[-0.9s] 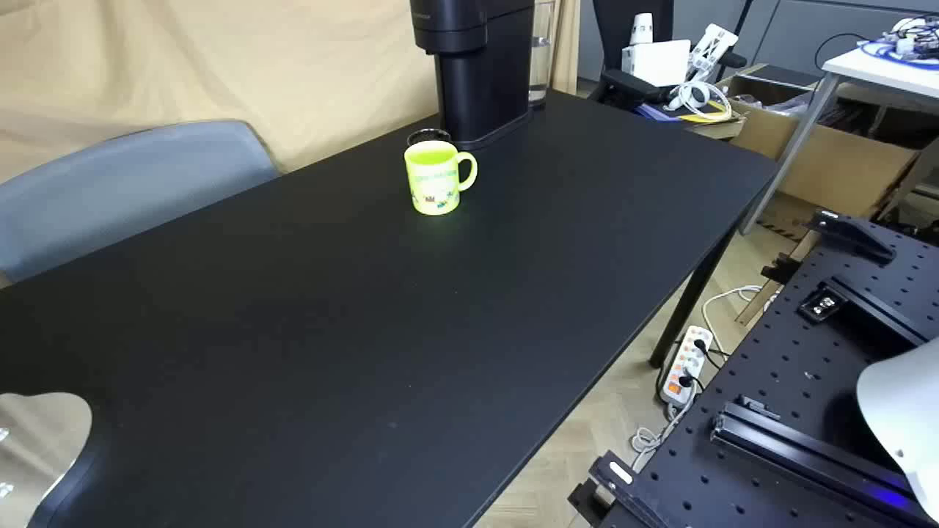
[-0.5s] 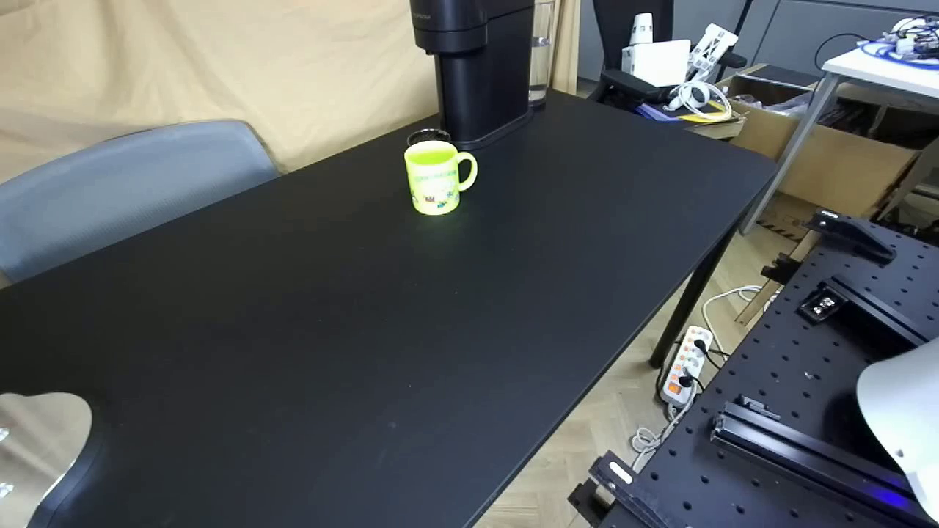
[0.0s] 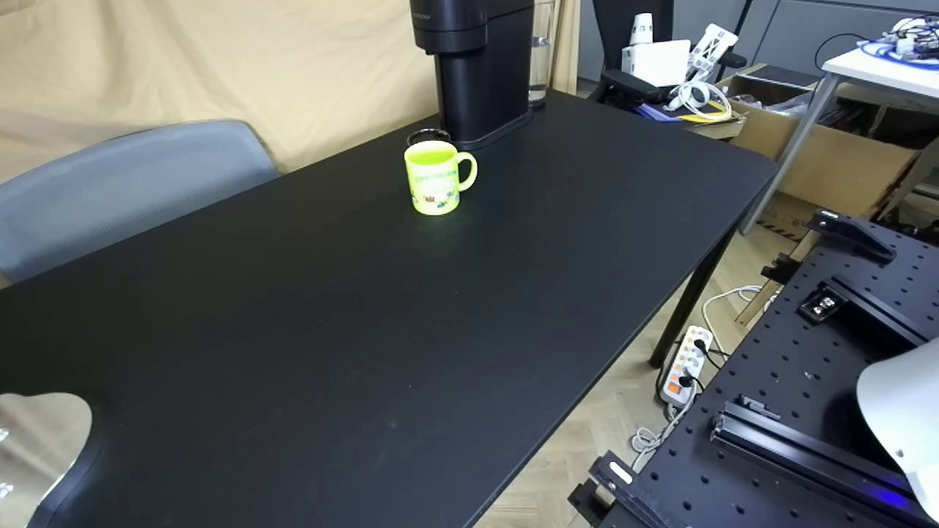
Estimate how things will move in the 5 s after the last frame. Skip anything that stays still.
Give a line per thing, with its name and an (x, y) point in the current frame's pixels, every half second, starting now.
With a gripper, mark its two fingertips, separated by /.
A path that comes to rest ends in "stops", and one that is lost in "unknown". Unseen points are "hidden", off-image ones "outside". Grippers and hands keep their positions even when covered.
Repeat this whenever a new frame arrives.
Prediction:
gripper: outside (610, 1)/(575, 20) (508, 77)/(491, 103) (505, 83)/(493, 110) (473, 114)/(477, 140) (441, 128)/(451, 152) (416, 136)/(426, 160) (422, 139)/(429, 162) (430, 163)/(434, 181) (429, 173)/(430, 179) (429, 171)/(430, 174)

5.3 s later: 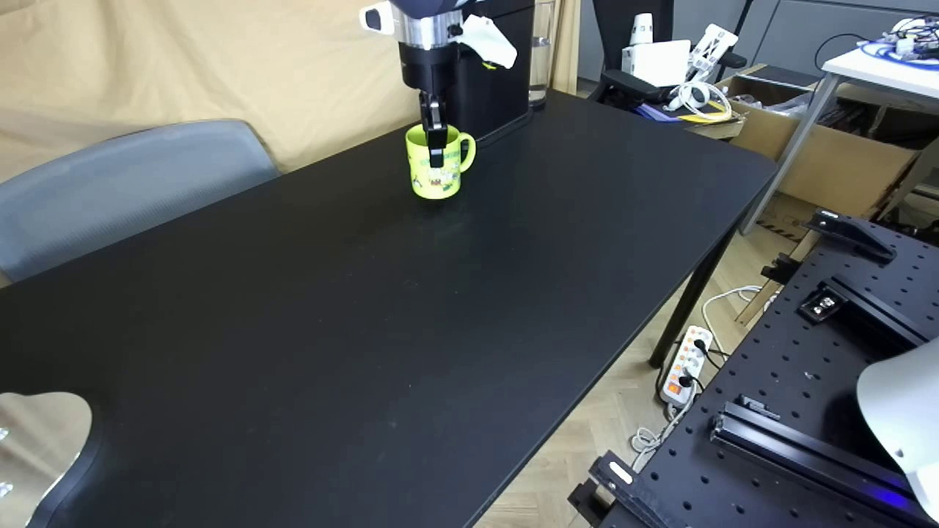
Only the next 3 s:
lime green mug: (437, 161) (469, 167) (487, 201) (497, 214) (503, 226) stops
gripper: (436, 160)/(436, 163) (469, 164)/(470, 167) (488, 202)/(489, 205) (496, 216)/(496, 220) (504, 215)/(507, 233) (511, 195)/(514, 231) (522, 176)/(522, 209)

